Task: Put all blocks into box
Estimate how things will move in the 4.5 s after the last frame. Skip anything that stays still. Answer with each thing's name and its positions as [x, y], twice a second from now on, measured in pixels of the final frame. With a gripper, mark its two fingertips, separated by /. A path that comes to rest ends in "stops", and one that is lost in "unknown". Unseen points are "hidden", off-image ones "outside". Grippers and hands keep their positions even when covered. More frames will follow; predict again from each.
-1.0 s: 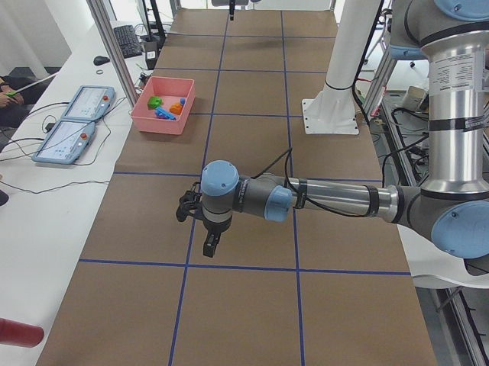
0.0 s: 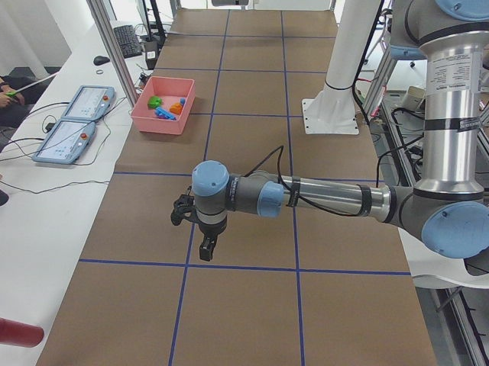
robot's left gripper: [209, 257]/[218, 232] [212, 263]/[219, 236] [213, 268]/[219, 240] [213, 270]/[219, 242] [213, 270]/[219, 242] [213, 269]/[216, 240] stops

